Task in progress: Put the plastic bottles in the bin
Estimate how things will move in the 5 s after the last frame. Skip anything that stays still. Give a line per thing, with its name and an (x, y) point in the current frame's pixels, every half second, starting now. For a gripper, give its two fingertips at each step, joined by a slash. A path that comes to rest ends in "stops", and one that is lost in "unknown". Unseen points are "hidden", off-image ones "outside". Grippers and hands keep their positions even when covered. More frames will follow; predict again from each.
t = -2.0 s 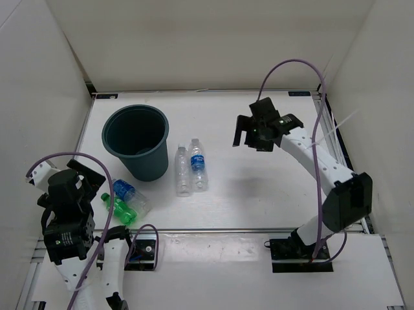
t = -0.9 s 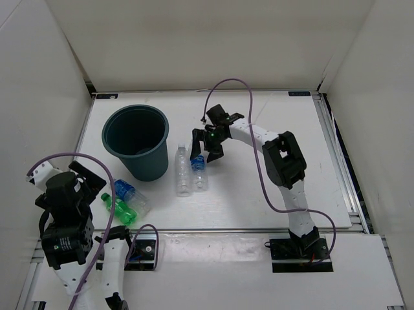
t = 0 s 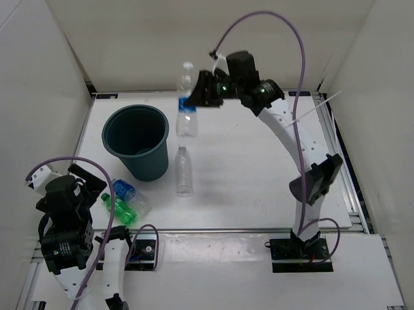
slim clear bottle with blue label: (187, 101) (138, 129) (138, 140) (141, 141) (144, 142) (144, 142) (144, 142) (144, 142) (147, 142) stops
clear unlabelled bottle: (184, 170) (193, 169) (192, 170) (189, 170) (188, 170) (199, 154) (156, 81) (128, 134) (131, 136) stops
robot's left gripper: (73, 199)/(93, 176) (75, 184)/(98, 164) (78, 195)/(98, 173) (76, 198)/(95, 175) (73, 196)/(92, 173) (76, 200)/(95, 176) (87, 202)/(106, 180) (96, 200)/(116, 181) (112, 217)/(124, 195) (116, 216)/(123, 193) (121, 223)/(126, 200)
robot's right gripper: (184, 105)/(192, 106) (130, 119)/(148, 112) (207, 89)/(228, 91) (197, 164)/(215, 165) (183, 167)/(198, 169) (194, 161)/(203, 162) (153, 83)/(163, 81) (141, 125)/(161, 115) (177, 122)/(198, 107) (183, 135)/(202, 120) (190, 134)/(209, 120)

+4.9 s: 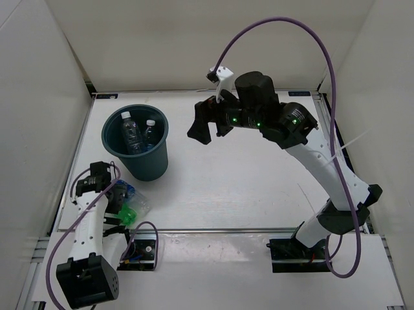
green plastic bottle: (120, 209) (117, 197) (98, 152) (79, 107) (117, 123) (146, 140) stops
wide clear bottle with blue label: (131, 196) (136, 191) (136, 188) (136, 186) (136, 186) (136, 186) (136, 186) (136, 186) (136, 187) (133, 187) (113, 177)
robot's left gripper: (120, 221)/(125, 198) (126, 221)/(129, 203) (104, 185)/(103, 166) (94, 133)/(100, 115) (121, 135)/(138, 116) (112, 177)/(116, 152) (132, 204)/(133, 182) (137, 199)/(136, 177) (137, 195)/(136, 175) (136, 195)/(136, 179) (116, 193)/(115, 175)
robot's right gripper: (188, 134)/(207, 120) (193, 131)/(213, 118) (199, 126)/(220, 115) (200, 126)/(220, 115) (201, 124)/(222, 114) (202, 124)/(222, 113) (203, 126)/(224, 115) (207, 127)/(228, 116) (208, 129)/(228, 117) stops

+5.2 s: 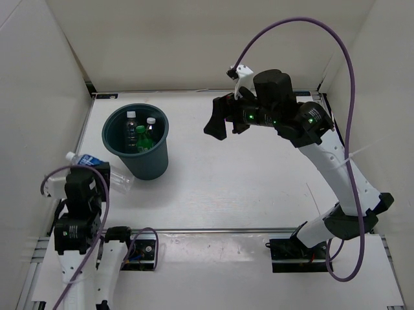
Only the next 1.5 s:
wide clear bottle with blue label: (102, 171) (108, 123) (133, 121) (142, 141)
robot's left gripper: (104, 180)/(106, 162) (95, 124)/(105, 107) (94, 111)/(115, 91) (66, 160)/(84, 135)
robot's right gripper: (205, 130)/(225, 119) (204, 130)/(224, 120) (209, 124)/(230, 116) (226, 110)/(244, 113)

